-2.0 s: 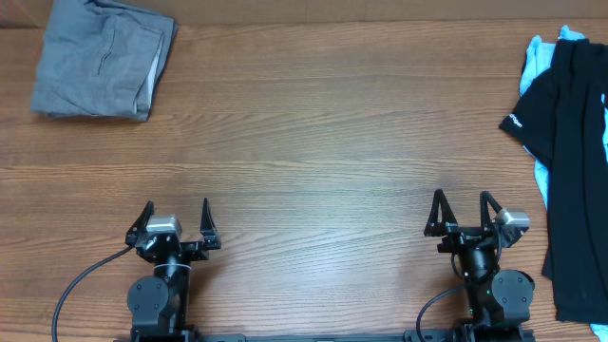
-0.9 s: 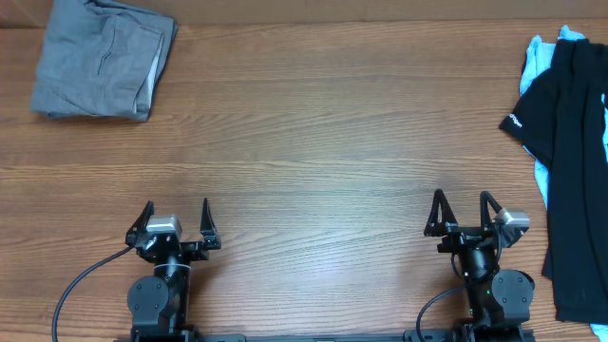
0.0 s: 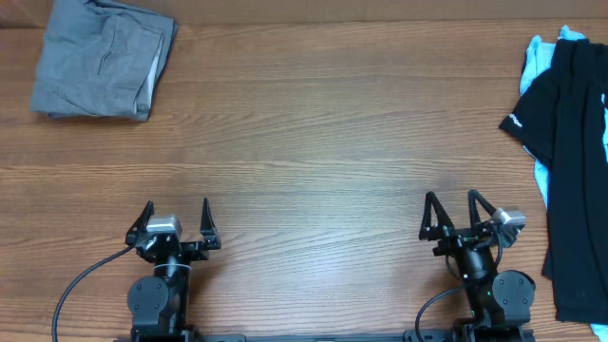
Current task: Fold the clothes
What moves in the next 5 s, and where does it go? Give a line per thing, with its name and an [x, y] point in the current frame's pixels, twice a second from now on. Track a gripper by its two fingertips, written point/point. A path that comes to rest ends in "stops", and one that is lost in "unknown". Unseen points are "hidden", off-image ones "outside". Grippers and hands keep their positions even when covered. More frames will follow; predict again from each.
black T-shirt: [581, 171] [581, 171] [581, 171] [581, 171] [581, 171] [581, 171] [581, 171] [578, 169] [550, 158] [498, 147] [315, 148]
robot's right gripper: [430, 194]/[471, 191] [447, 189]/[488, 179] [519, 113]/[575, 133] [543, 58]/[598, 79] [500, 102]/[546, 113] [494, 117]/[537, 128] [507, 124]/[522, 128] [525, 116]/[525, 116] [583, 54]/[583, 54] outside [214, 106]/[226, 99]

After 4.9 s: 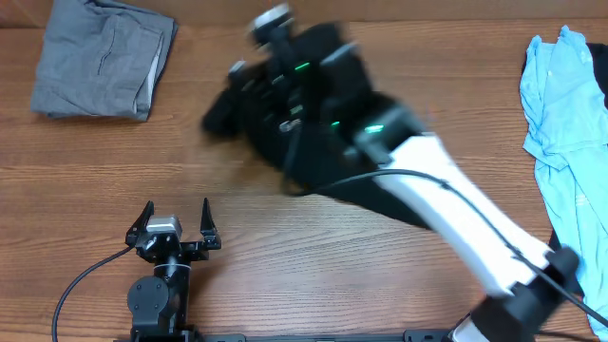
black T-shirt: [318, 147] [295, 154] stops
robot's left gripper: [153, 204]/[204, 199] [153, 204]/[204, 199] [153, 204]/[204, 199] [153, 204]/[204, 199] [152, 201]/[204, 197] [155, 175]/[213, 184] [222, 40]/[261, 68] [308, 40]/[348, 61] [322, 72]/[358, 90] [333, 81]/[369, 99] [323, 85]/[360, 100]
robot's right gripper: [224, 92]/[232, 87] [302, 59]/[350, 53] [392, 51]/[438, 60] [478, 51]/[519, 78] stops

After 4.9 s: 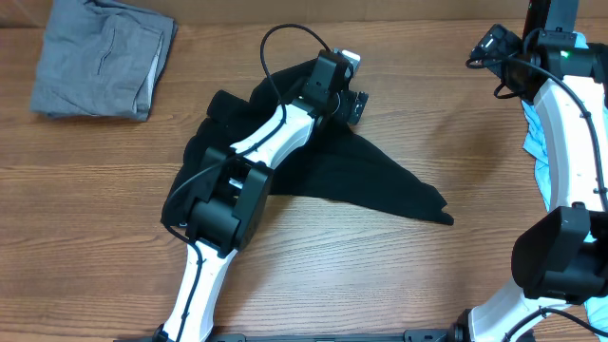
black T-shirt: [295, 154] [295, 154] [295, 154] [295, 154] [299, 154] [297, 144] [296, 138] [296, 138] [302, 129] [316, 106] [334, 90]
robot's left gripper: [324, 83]/[360, 97] [328, 88]/[355, 98] [338, 97]/[342, 99] [340, 88]/[341, 89] [314, 66]/[315, 66] [296, 27]/[296, 27] [294, 34]/[295, 34] [289, 38]/[290, 39] [289, 37]/[290, 37] [277, 14]/[277, 14] outside
robot's right gripper: [483, 50]/[521, 80] [483, 50]/[521, 80] [483, 50]/[521, 80] [463, 56]/[498, 86] [447, 120]/[485, 146] [416, 131]/[449, 155] [418, 110]/[449, 131] [420, 122]/[446, 137] [429, 134]/[429, 135] [450, 100]/[450, 100] [518, 51]/[518, 51]

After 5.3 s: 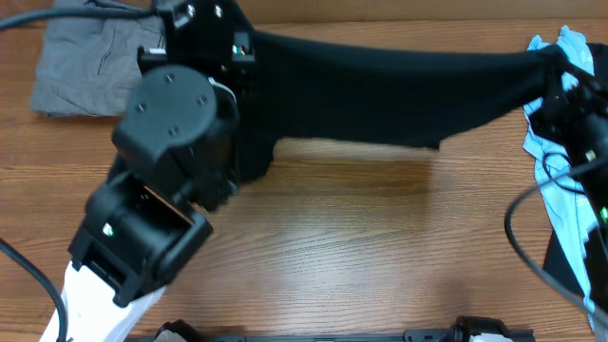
black T-shirt: [351, 97] [366, 145] [336, 143] [325, 153] stops
robot's left gripper: outside outside [246, 26]/[271, 31] [248, 60]/[286, 72] [225, 81]/[273, 90] [195, 143]/[251, 139] [196, 224]/[244, 206] [209, 266]/[252, 246] [216, 272]/[253, 254] [225, 255]/[245, 246] [226, 254]/[242, 247]
robot's right gripper: [561, 65]/[561, 65] [570, 51]/[570, 51] [495, 68]/[513, 84] [479, 81]/[515, 113] [466, 90]/[501, 122] [466, 86]/[501, 118] [472, 86]/[507, 118] [478, 85]/[514, 117] [477, 91]/[514, 123] [476, 96]/[513, 128] [467, 147]/[489, 165]

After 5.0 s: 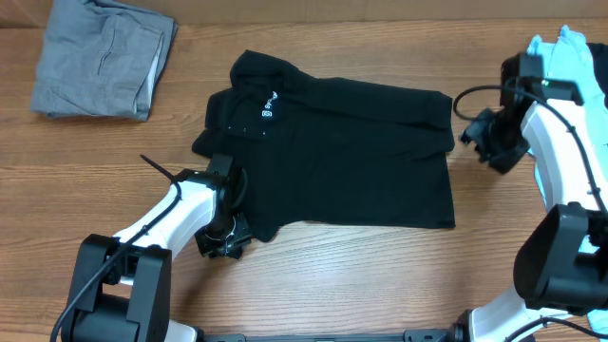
black T-shirt: [325, 153] [325, 153] [328, 155] [331, 158] [333, 155] [331, 143] [331, 162] [351, 124] [338, 116] [330, 111] [330, 111]
robot's left gripper: [226, 254]/[241, 247] [227, 254]/[241, 248] [232, 253]/[234, 252] [227, 253]/[227, 252] [227, 245]/[227, 244] [206, 156]/[206, 156] [126, 105]/[126, 105] [166, 29]/[167, 29] [186, 43]/[229, 35] [191, 76]/[241, 75] [219, 145]/[268, 143]
robot's right gripper: [465, 153]/[487, 170] [446, 208]/[467, 225] [441, 222]/[445, 225] [470, 230]/[470, 230] [487, 212]/[487, 212] [532, 138]/[532, 138] outside [539, 31]/[539, 31] [461, 25]/[490, 56] [449, 76]/[484, 103] [471, 92]/[506, 121]

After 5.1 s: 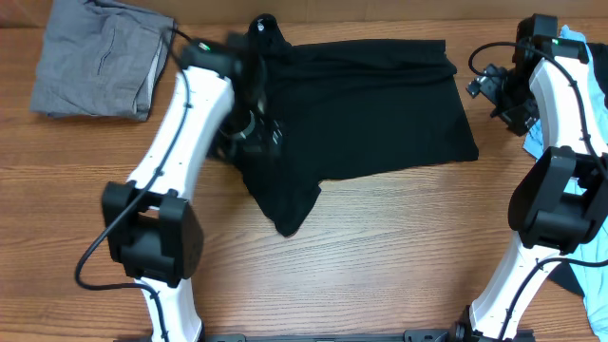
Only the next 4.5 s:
black T-shirt: [330, 111] [330, 111] [330, 111] [330, 112] [329, 115] [333, 130] [337, 145] [340, 145] [342, 141] [344, 137]
robot's left gripper: [232, 161]/[279, 160] [259, 214]/[303, 215] [259, 222]/[280, 222] [266, 226]/[266, 226] [263, 231]/[264, 231] [250, 235]/[250, 235] [242, 248]/[242, 248] [255, 213]/[255, 213] [245, 179]/[245, 179] [228, 168]/[264, 165]
robot's right gripper: [474, 98]/[508, 127] [475, 100]/[509, 128] [476, 107]/[505, 130] [454, 146]/[476, 165] [462, 163]/[463, 164] [476, 186]/[476, 186] [494, 191]/[494, 192] [482, 171]/[483, 172] [472, 152]/[472, 152] [457, 133]/[485, 156]

